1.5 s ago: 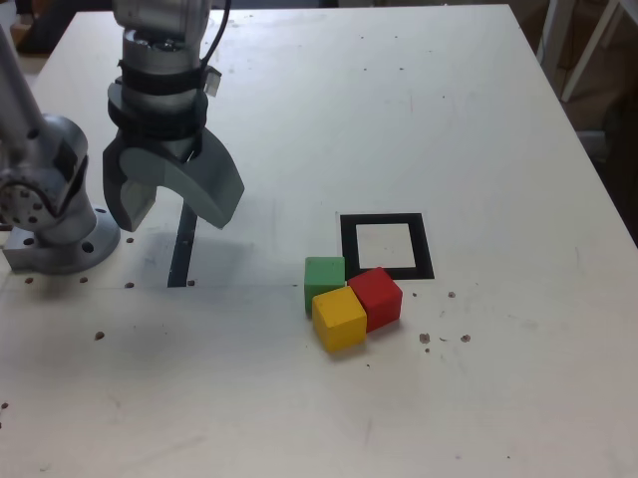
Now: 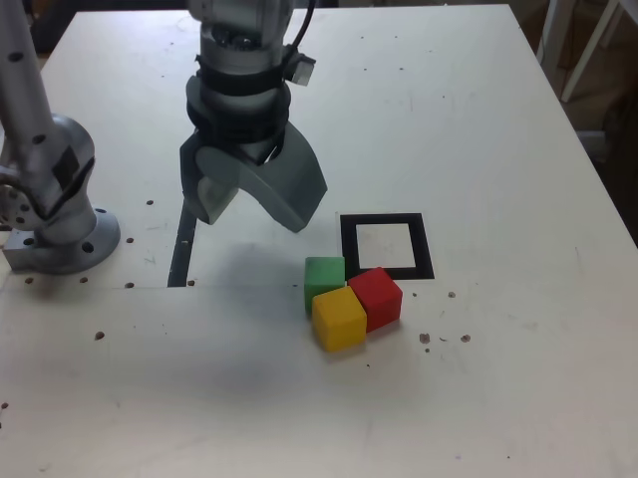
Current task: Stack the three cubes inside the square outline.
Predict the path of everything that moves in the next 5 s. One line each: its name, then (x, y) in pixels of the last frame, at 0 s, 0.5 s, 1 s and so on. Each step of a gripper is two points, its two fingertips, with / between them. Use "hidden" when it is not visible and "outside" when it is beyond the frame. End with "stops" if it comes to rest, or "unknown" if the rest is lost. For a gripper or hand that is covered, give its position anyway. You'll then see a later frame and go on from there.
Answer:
red cube: (375, 299) (375, 299) (375, 299) (375, 299) (375, 299) (375, 299) (375, 301) (372, 299) (382, 265) (387, 230) (372, 226)
gripper: (306, 247)/(224, 213) (359, 253)/(283, 208) (412, 277)/(343, 222) (430, 283)/(367, 226) (434, 305)/(374, 246) (431, 332)/(375, 274) (410, 314)/(379, 284) (406, 313)/(376, 284) (416, 254)/(378, 231) (414, 231)/(371, 224) (391, 226)/(351, 221)

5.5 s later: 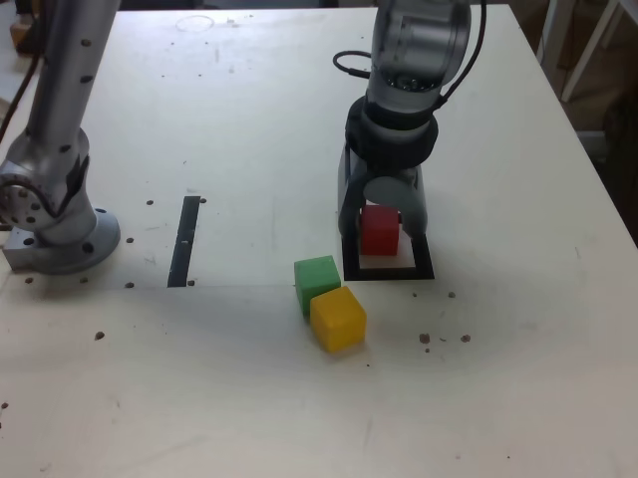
yellow cube: (338, 320) (338, 320) (338, 320) (338, 320) (338, 320) (338, 320) (339, 321) (333, 314) (311, 268) (289, 223) (298, 159)
green cube: (318, 286) (318, 286) (318, 286) (318, 286) (318, 286) hidden hidden hidden hidden (311, 263) (311, 263)
gripper: (432, 233)/(354, 226) (431, 209)/(350, 207) (382, 194)/(296, 193) (374, 229)/(279, 233) (379, 271)/(287, 289) (374, 333)/(284, 344) (367, 359)/(297, 367) (345, 366)/(316, 370) (341, 366)/(312, 369) (311, 292)/(281, 294) (309, 218)/(278, 214)

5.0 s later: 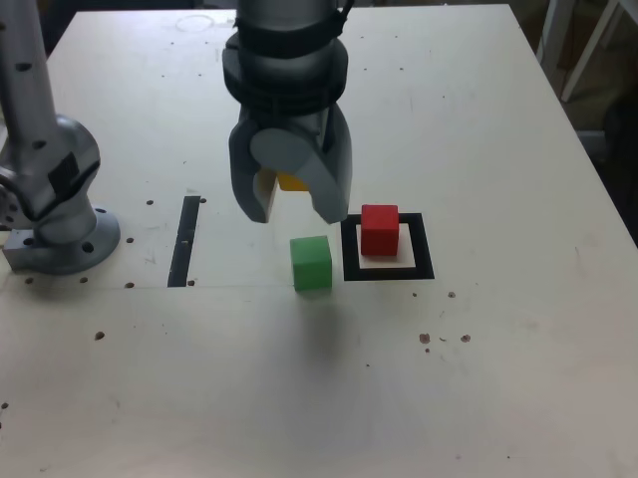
yellow cube: (298, 159) (355, 149) (373, 165) (377, 174) (382, 182) (383, 191) (383, 201) (385, 206) stops
gripper: (309, 218)/(278, 214) (360, 204)/(330, 195) (375, 217)/(347, 208) (386, 235)/(359, 226) (388, 235)/(361, 227) (388, 241)/(361, 233) (441, 263)/(353, 237) (435, 249)/(346, 225) (382, 200)/(292, 172) (309, 251)/(249, 186) (310, 294)/(260, 226)

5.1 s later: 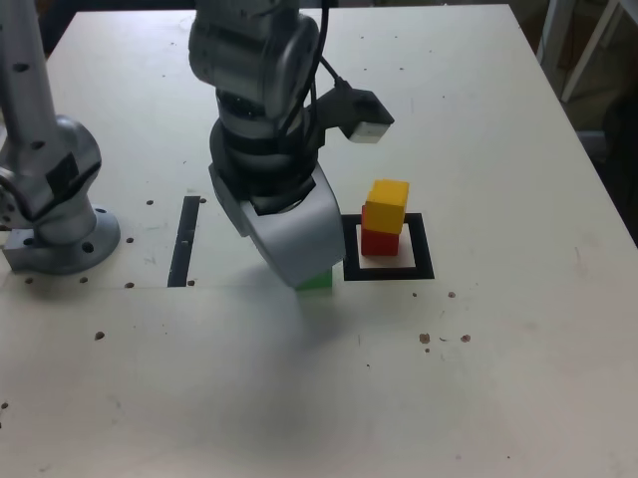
green cube: (311, 263) hidden hidden hidden (290, 250) hidden (330, 146) (357, 155) (378, 162) (386, 166) (392, 170)
gripper: (314, 298)/(265, 230) (324, 312)/(278, 248) (320, 301)/(286, 255) (308, 291)/(283, 259) (294, 277)/(278, 257) (258, 229)/(239, 212) (294, 173)/(269, 159) (377, 177)/(347, 170) (390, 179)/(361, 173) (432, 191)/(365, 176) (455, 198)/(361, 175)

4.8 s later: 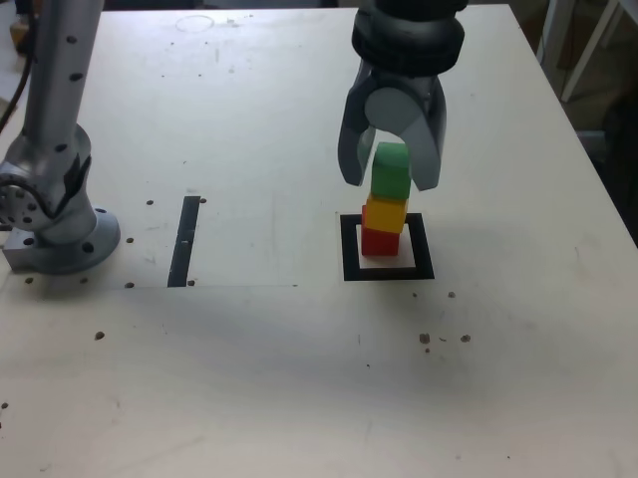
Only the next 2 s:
gripper: (457, 196)/(363, 173) (430, 176)/(335, 155) (304, 181)/(213, 160) (247, 231)/(161, 211) (232, 249)/(148, 231)

